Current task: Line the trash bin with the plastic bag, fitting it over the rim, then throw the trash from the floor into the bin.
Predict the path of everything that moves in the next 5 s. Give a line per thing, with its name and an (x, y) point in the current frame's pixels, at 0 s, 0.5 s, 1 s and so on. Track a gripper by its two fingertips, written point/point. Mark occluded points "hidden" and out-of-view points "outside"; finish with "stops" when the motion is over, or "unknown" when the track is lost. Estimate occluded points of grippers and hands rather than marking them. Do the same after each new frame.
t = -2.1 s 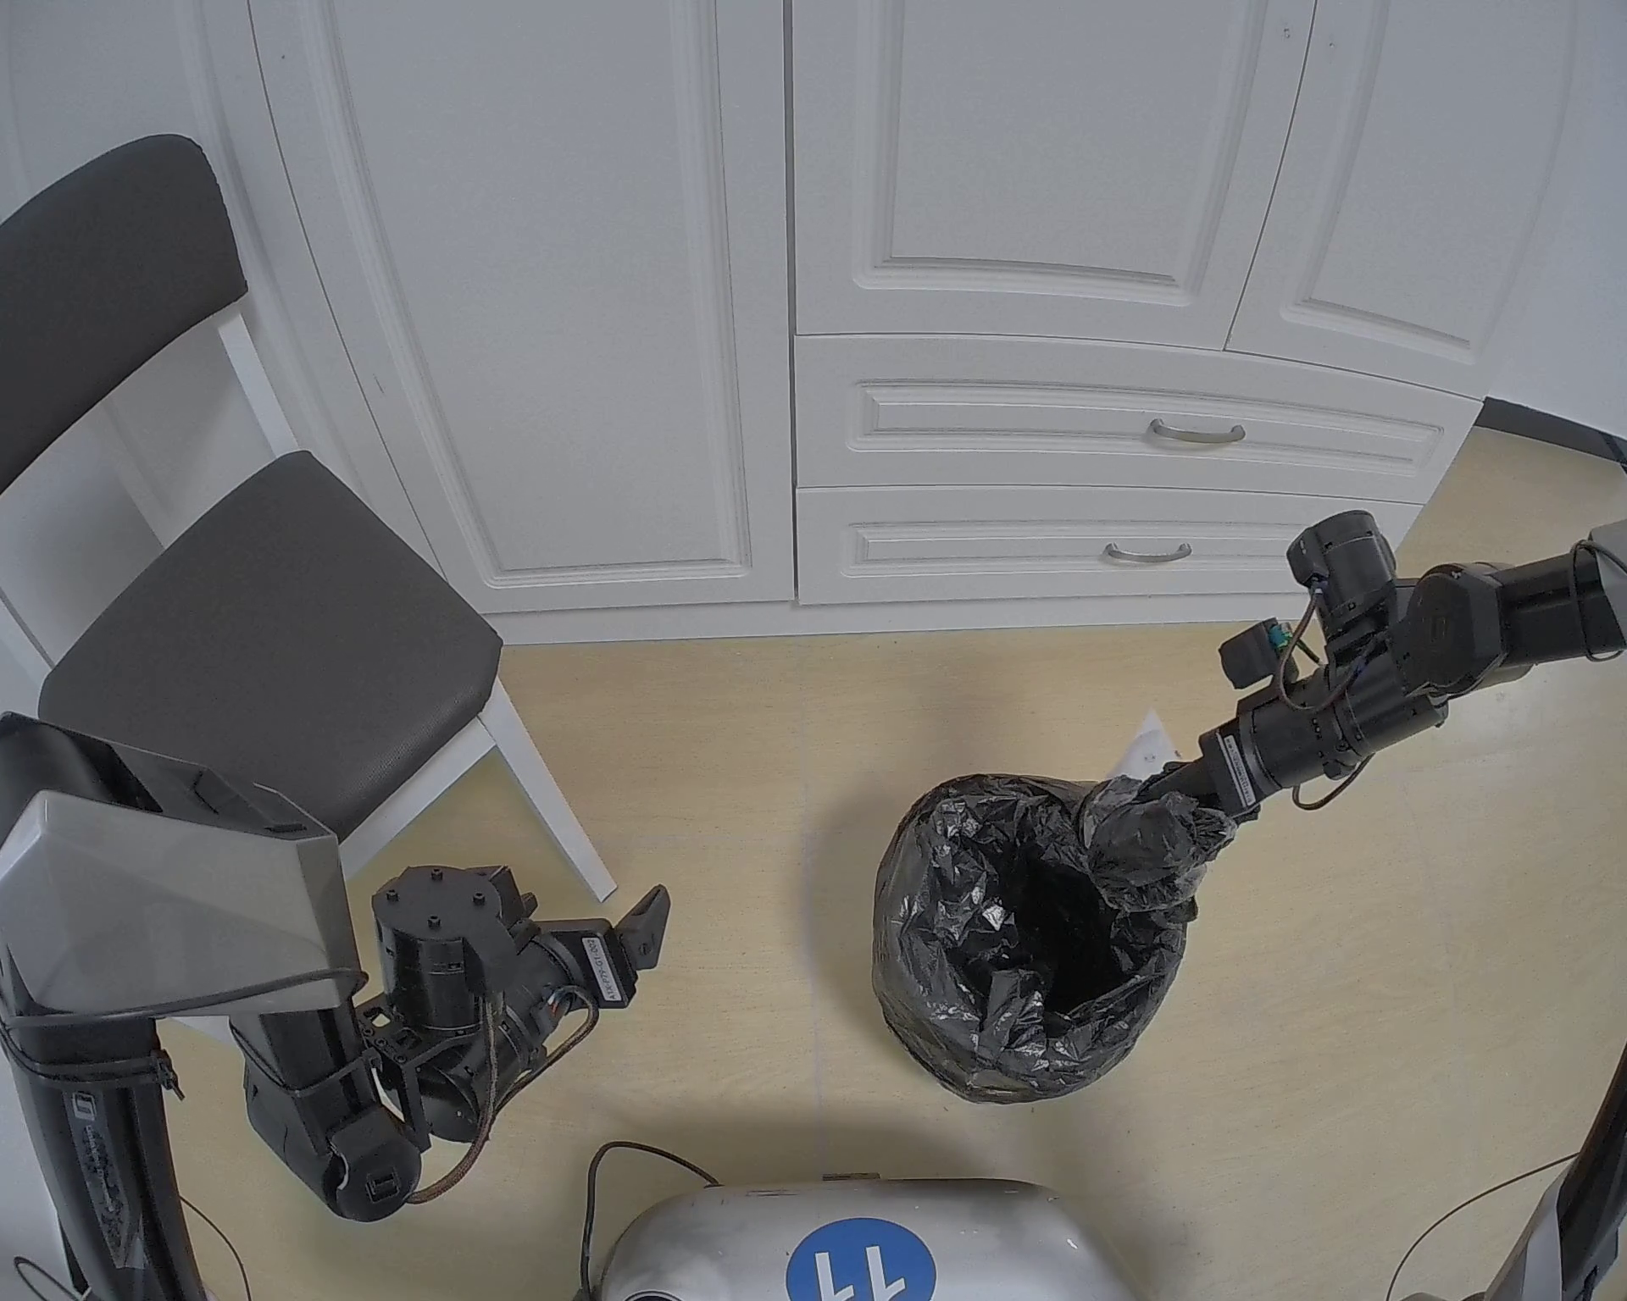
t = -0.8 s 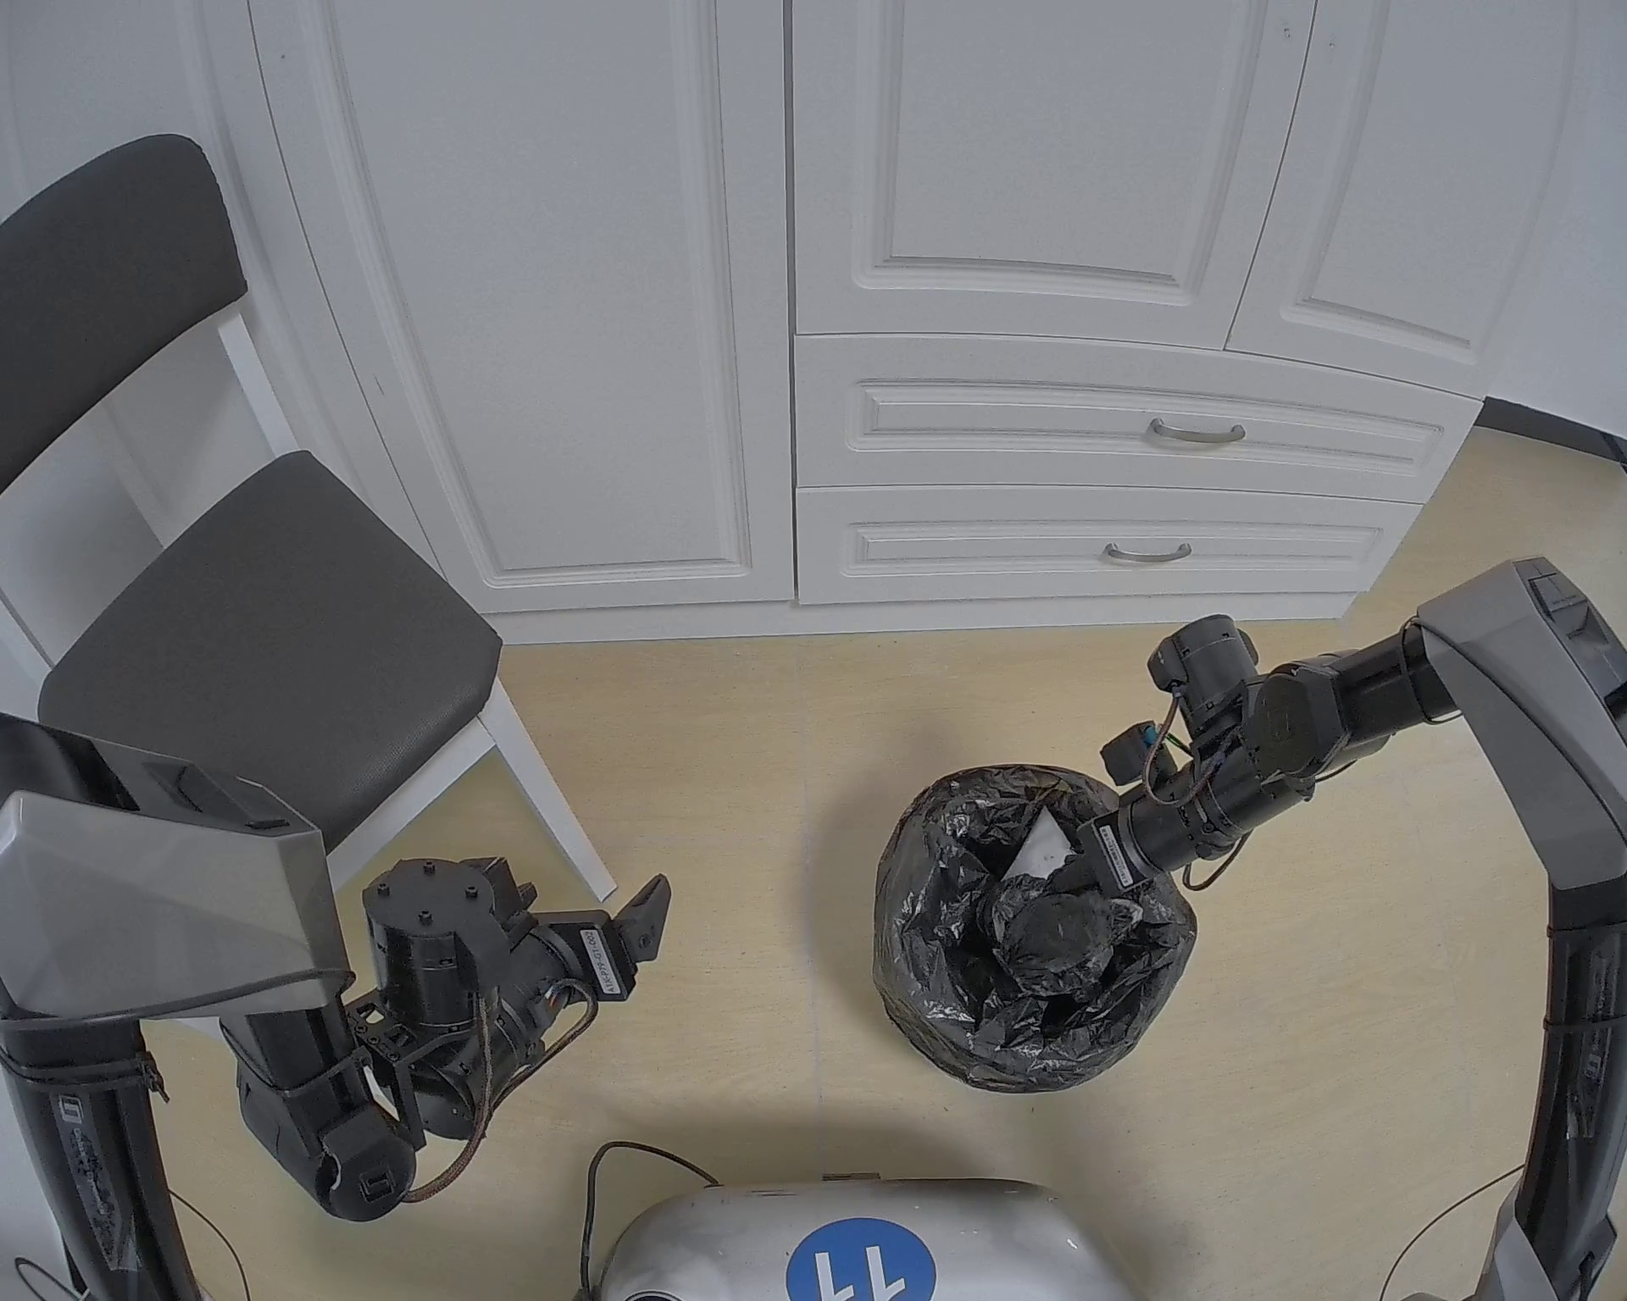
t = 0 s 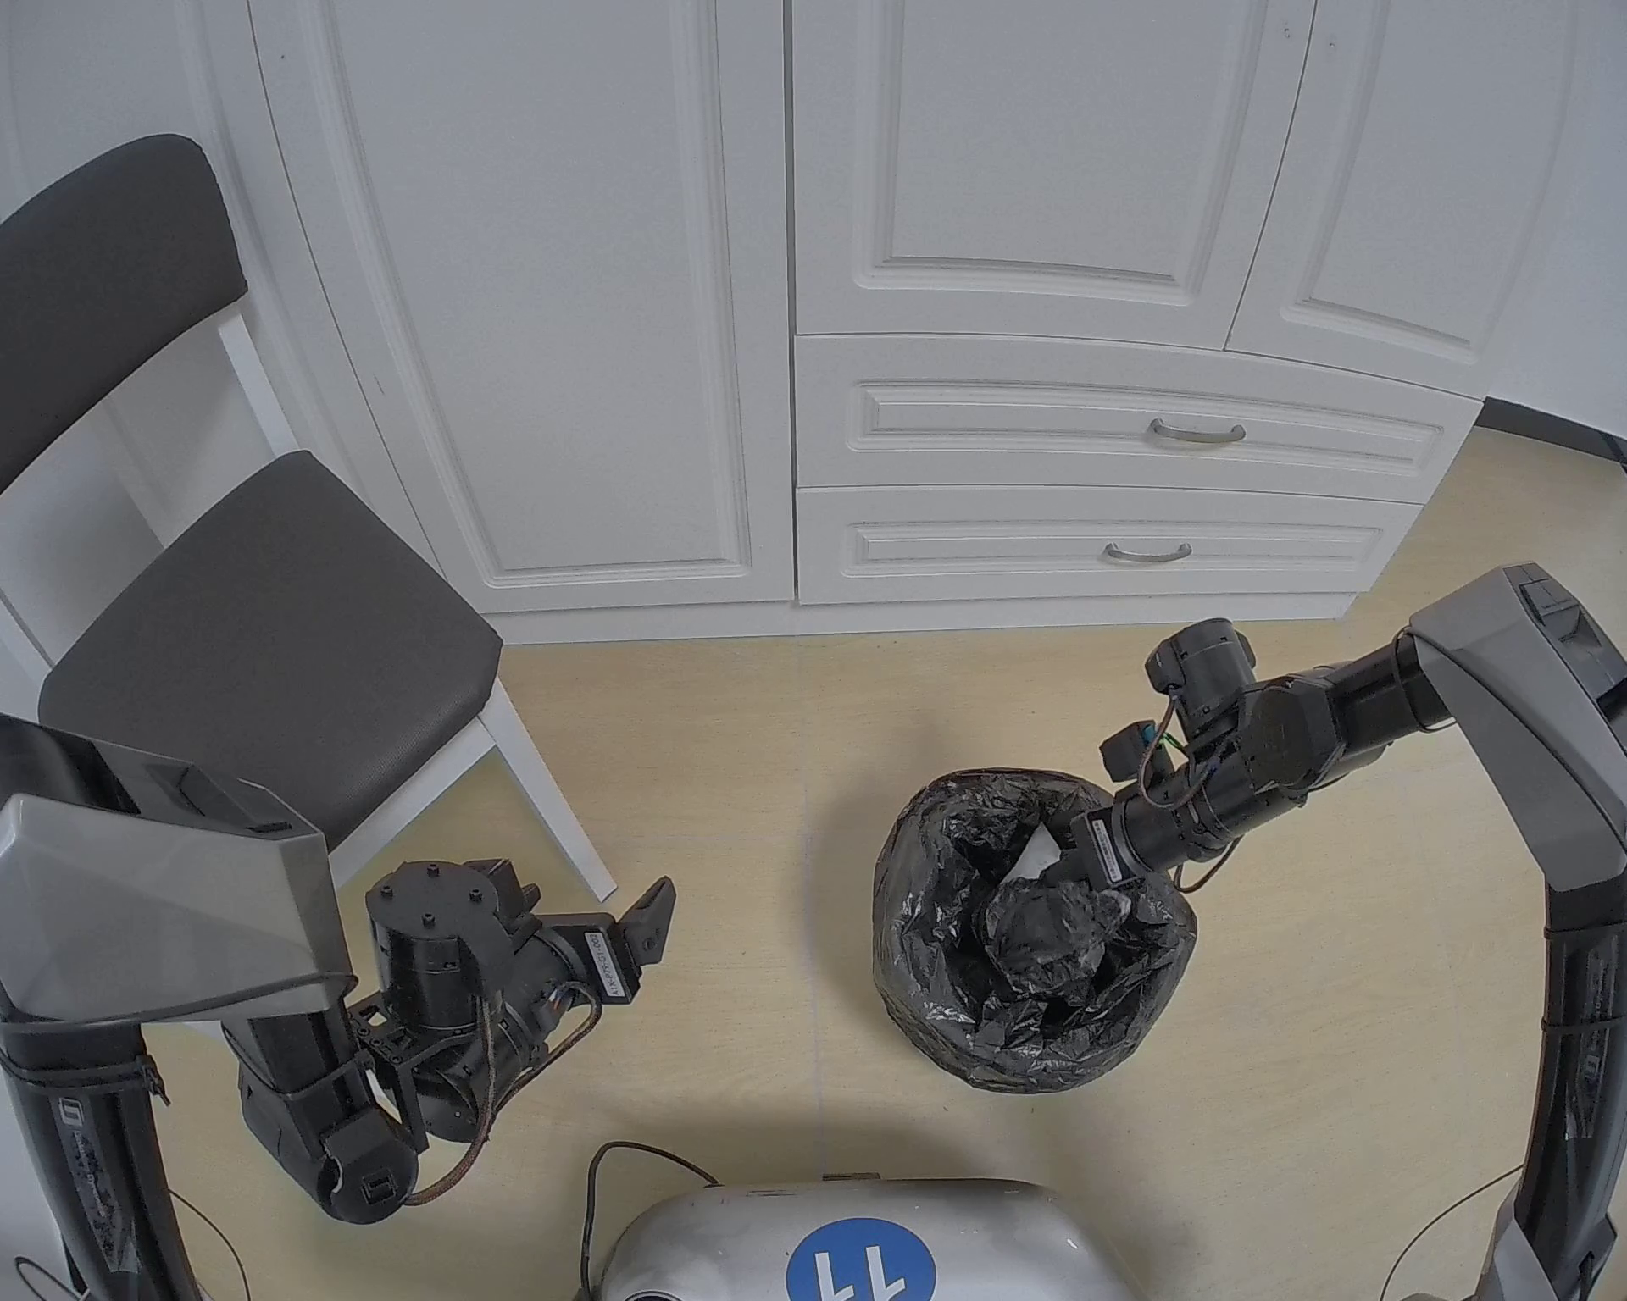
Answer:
crumpled black plastic trash with white paper: (1047, 920) (1049, 913) (1051, 907) (1045, 917) (1014, 959) (1004, 955) (1008, 950) (1012, 950) (1027, 960) stops
robot's left gripper: (538, 896)/(665, 889) (537, 884)/(665, 875) (538, 884)/(665, 876) (537, 881)/(665, 873) (537, 882)/(664, 873) (534, 875)/(661, 866) (532, 865)/(660, 855) (534, 868)/(662, 857) (533, 867)/(662, 857) (540, 870)/(670, 861) (554, 879)/(685, 873)
robot's right gripper: (1054, 881)/(1058, 880) (1058, 910)/(1062, 908) (1054, 890)/(1059, 888) (1062, 867)/(1066, 867) (999, 960)/(1003, 959) (998, 919)/(1003, 919) (992, 930)/(997, 931) (1007, 927)/(1014, 928) (979, 890)/(1068, 904) (983, 829)/(1074, 842) (1088, 808)/(1179, 772)

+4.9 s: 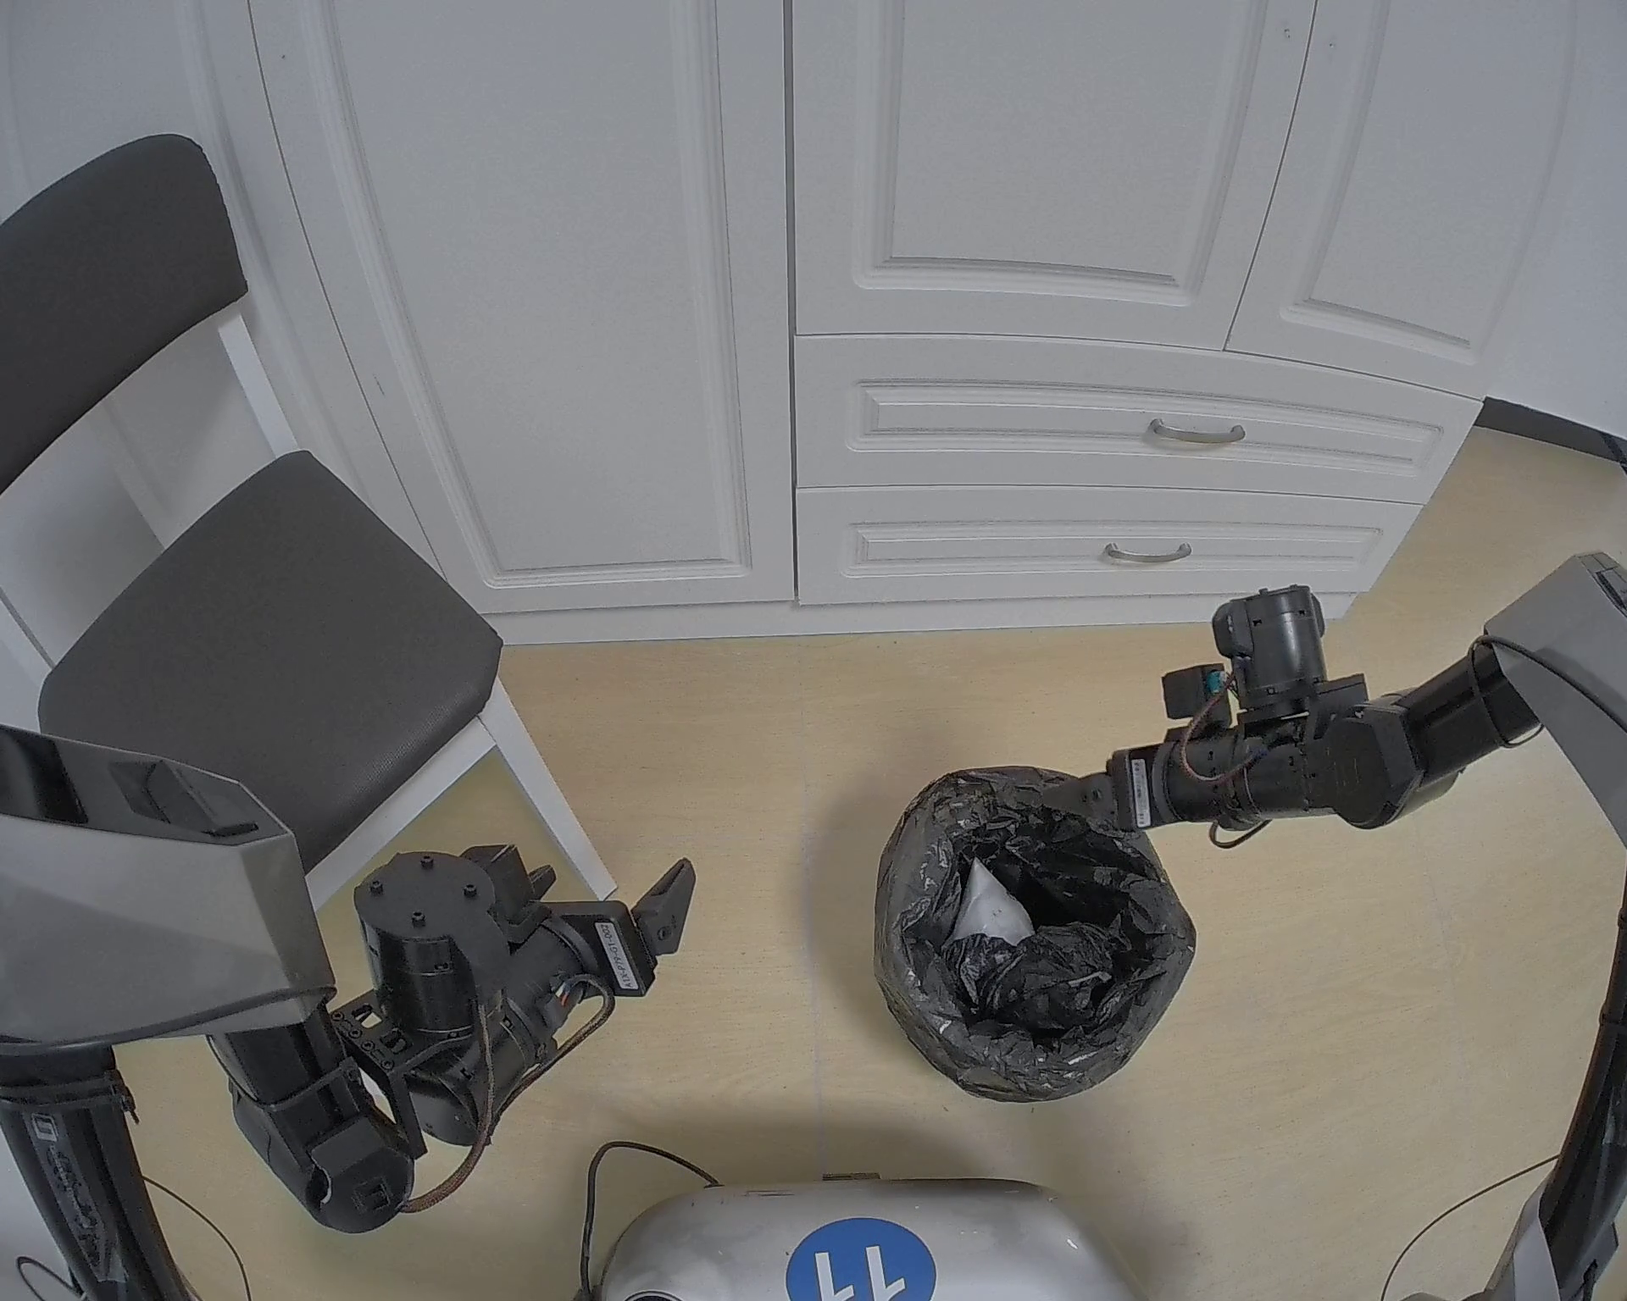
robot's left gripper: (553, 878)/(684, 872) (554, 879)/(686, 874) (555, 878)/(686, 872) (554, 878)/(686, 872) (561, 886)/(696, 884) (527, 801)/(683, 823) (274, 647)/(433, 675) (36, 635)/(157, 644) outside outside outside
robot's right gripper: (1052, 800)/(1146, 781) (1218, 884)/(1280, 810) (1178, 964)/(1238, 900) (1155, 932)/(1227, 892) (1191, 897)/(1266, 860) (1276, 793)/(1358, 770) (1403, 611)/(1484, 617) (1567, 541)/outside outside outside outside

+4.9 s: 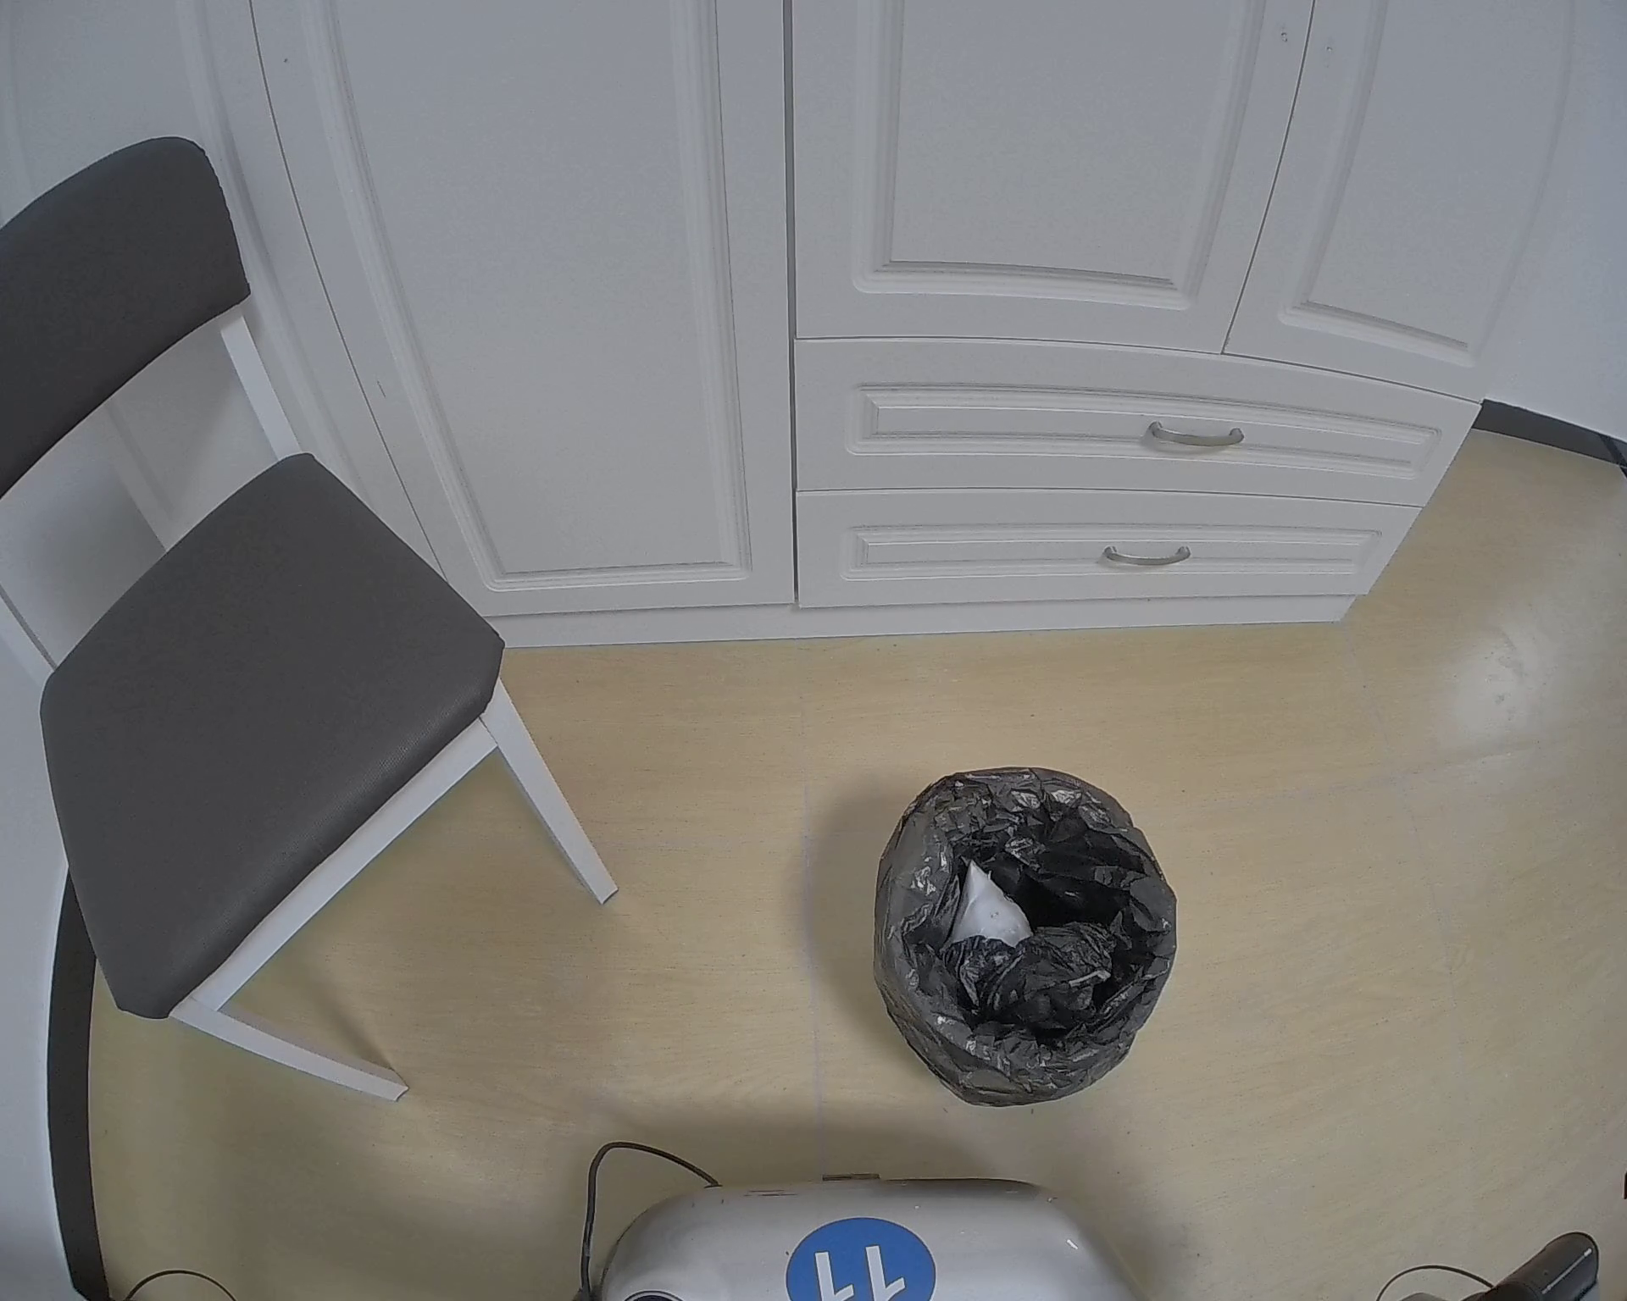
robot's left gripper: outside outside/(43, 1048) (54, 1079)/(171, 1138) (71, 1095)/(188, 1153) stops
robot's right gripper: outside outside (1567, 1053)/outside (1541, 1079)/outside (1524, 1096)/(1618, 1027) (1521, 1101)/(1611, 1032) (1510, 1112)/(1605, 1036) (1507, 1114)/(1600, 1049) stops

